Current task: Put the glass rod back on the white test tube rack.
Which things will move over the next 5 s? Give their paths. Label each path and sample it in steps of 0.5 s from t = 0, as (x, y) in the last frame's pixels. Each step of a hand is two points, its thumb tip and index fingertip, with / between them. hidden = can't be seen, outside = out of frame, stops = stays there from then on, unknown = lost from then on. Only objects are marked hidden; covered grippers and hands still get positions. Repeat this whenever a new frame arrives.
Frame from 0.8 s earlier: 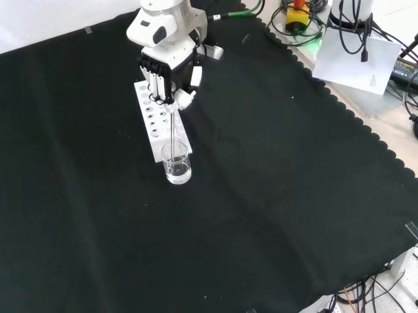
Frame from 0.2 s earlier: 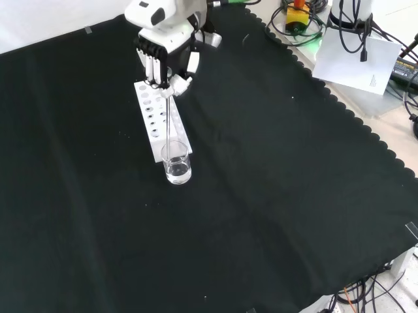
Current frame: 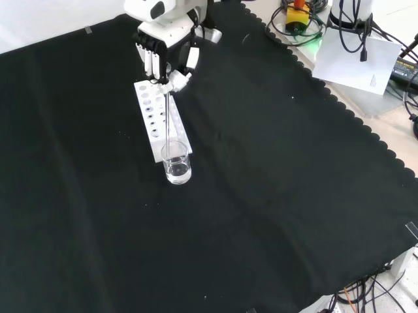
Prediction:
glass rod: (167, 121) (155, 86) (141, 58) (142, 53) (144, 48) (146, 46) (144, 52) (139, 55) (138, 57) (142, 72) (143, 82)
white five-fingered robot hand: (171, 85)/(164, 88) (163, 49)/(155, 50) (149, 18)/(140, 18) (150, 15)/(140, 15) (150, 13)/(141, 13) (151, 12)/(142, 12) (148, 18)/(138, 18) (142, 23)/(133, 24) (140, 23)/(130, 24) (143, 41)/(134, 42) (144, 53)/(135, 55)

